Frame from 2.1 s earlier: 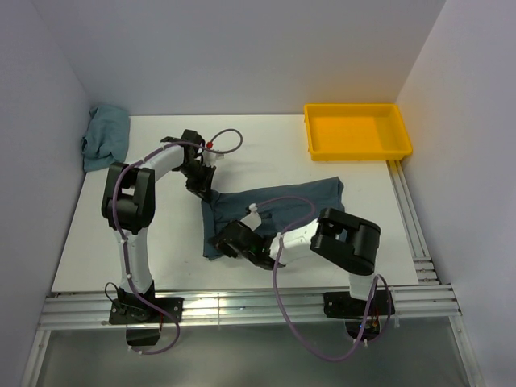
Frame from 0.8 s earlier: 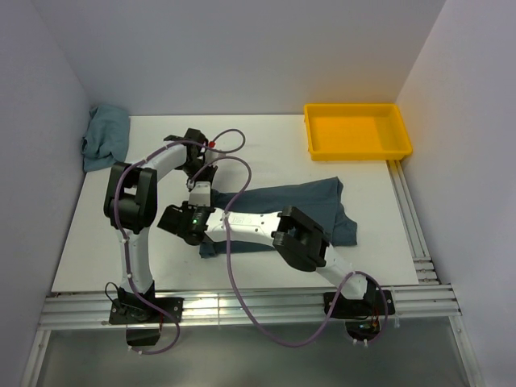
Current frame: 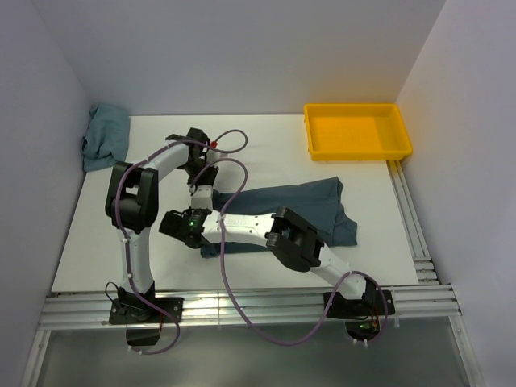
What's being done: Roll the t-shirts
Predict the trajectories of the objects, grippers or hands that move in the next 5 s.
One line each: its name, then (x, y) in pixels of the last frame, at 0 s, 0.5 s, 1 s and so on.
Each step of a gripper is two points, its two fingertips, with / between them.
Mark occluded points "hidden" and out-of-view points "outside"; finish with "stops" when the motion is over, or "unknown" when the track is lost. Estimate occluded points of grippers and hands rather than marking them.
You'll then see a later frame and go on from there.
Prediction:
robot's left gripper: (208, 200)/(210, 200) (206, 180)/(218, 184) (206, 198)/(216, 200) (217, 202)/(217, 202) (216, 201)/(216, 201) (216, 200)/(216, 200) (214, 197)/(219, 200) (208, 176)/(220, 181) (210, 199)/(220, 202) (218, 200)/(220, 201) (219, 200)/(219, 200)
robot's right gripper: (207, 225)/(212, 225) (218, 227)/(220, 227) (217, 224)/(218, 225) (214, 222)/(217, 224) (211, 220)/(225, 223) (207, 216)/(220, 217) (216, 219)/(220, 219) (228, 223)/(230, 223) (219, 218)/(220, 219) (216, 215)/(220, 218) (203, 210)/(216, 212)

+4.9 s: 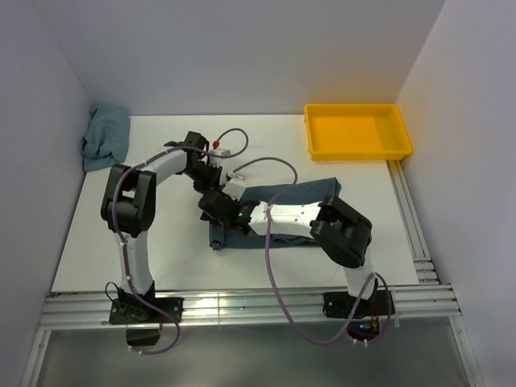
robot's left gripper: (219, 200)/(219, 200) (219, 199)/(219, 199) (219, 198)/(219, 198) (219, 198)/(219, 198) (219, 198)/(219, 198) (218, 196)/(223, 198) (213, 179)/(225, 183) (208, 191)/(219, 193) (212, 195)/(222, 196) (219, 197)/(219, 197) (219, 197)/(219, 197)
robot's right gripper: (205, 211)/(218, 215) (210, 213)/(221, 214) (215, 218)/(225, 218) (205, 212)/(215, 211) (211, 218)/(221, 218) (214, 223)/(225, 222) (222, 223)/(226, 224) (218, 219)/(221, 221) (213, 223)/(215, 225) (210, 218)/(220, 223) (205, 214)/(220, 216)

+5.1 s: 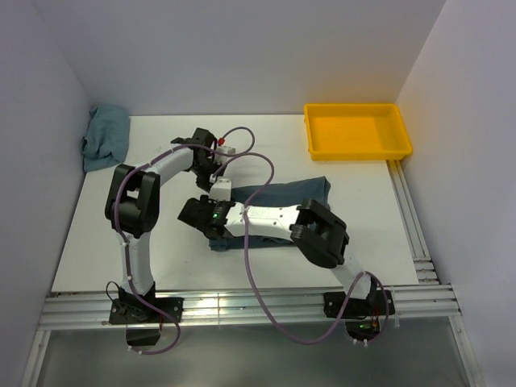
robot's left gripper: (219, 197)/(219, 197) (219, 197)/(219, 197) (220, 197)/(220, 197) (215, 192)/(224, 196) (204, 188)/(215, 190) (216, 199)/(224, 200) (220, 199)/(220, 199) (219, 198)/(219, 198) stops
robot's right gripper: (211, 217)/(226, 218) (213, 217)/(228, 217) (212, 216)/(224, 216) (222, 221)/(228, 221) (224, 218)/(227, 220) (219, 217)/(222, 219) (213, 213)/(221, 218) (209, 214)/(226, 217) (214, 212)/(230, 213) (206, 212)/(221, 211) (216, 215)/(223, 215)

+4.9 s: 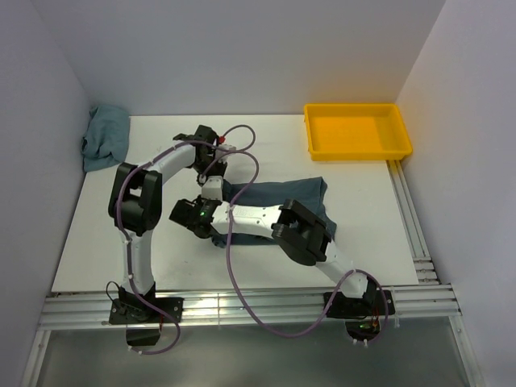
robot's left gripper: (219, 196)/(220, 196) (214, 178)/(229, 182) (206, 190)/(218, 192) (213, 197)/(221, 197) (219, 198)/(219, 198) (220, 196)/(220, 196) (221, 196)/(221, 196) (219, 195)/(223, 196) (204, 173)/(219, 175) (211, 189)/(223, 190) (218, 193)/(223, 192)
robot's right gripper: (215, 214)/(223, 214) (223, 218)/(228, 218) (224, 216)/(226, 218) (215, 217)/(217, 219) (206, 215)/(217, 219) (209, 209)/(223, 210) (209, 213)/(222, 212) (219, 216)/(224, 215) (230, 218)/(233, 218) (228, 214)/(230, 215) (221, 212)/(225, 215)

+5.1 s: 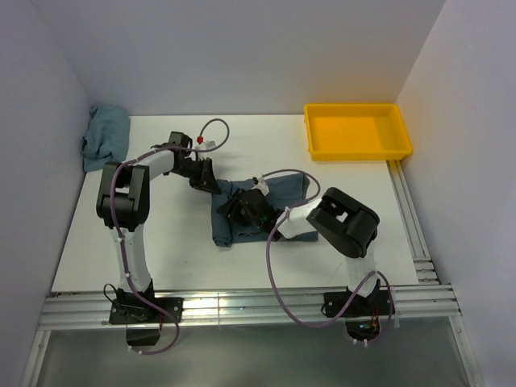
dark blue folded t-shirt: (263, 210) (260, 210) (260, 210) (260, 210) (261, 210) (262, 210) (259, 210) (249, 210) stops
robot's left gripper: (219, 192)/(220, 192) (218, 192)/(218, 192) (219, 192)/(219, 192) (219, 191)/(219, 191) (219, 191)/(219, 191) (214, 177)/(227, 179) (204, 176)/(216, 177) (209, 189)/(216, 190) (213, 191)/(213, 191) stops
robot's right gripper: (218, 210)/(225, 214) (203, 206)/(218, 207) (214, 214)/(227, 213) (209, 211)/(223, 210) (213, 214)/(226, 214) (219, 217)/(228, 217) (214, 211)/(219, 214) (208, 215)/(212, 218) (202, 214)/(215, 218) (200, 203)/(216, 205) (209, 210)/(221, 210)

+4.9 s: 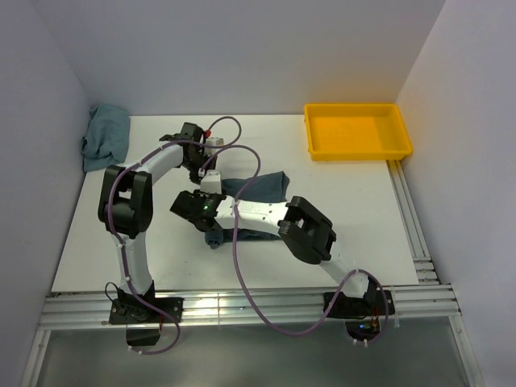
robot's left gripper: (215, 189)/(215, 189) (214, 189)/(219, 190) (205, 182)/(218, 184) (215, 196)/(222, 196) (219, 195)/(219, 195) (219, 194)/(219, 194) (219, 193)/(219, 193) (220, 193)/(221, 194) (215, 181)/(228, 183) (204, 177)/(217, 178) (212, 189)/(223, 189)
robot's right gripper: (209, 210)/(222, 210) (218, 213)/(224, 214) (224, 212)/(228, 215) (222, 212)/(225, 215) (215, 210)/(228, 215) (222, 207)/(237, 208) (210, 207)/(224, 207) (214, 212)/(227, 211) (219, 214)/(227, 214) (226, 213)/(233, 215) (220, 212)/(223, 215)

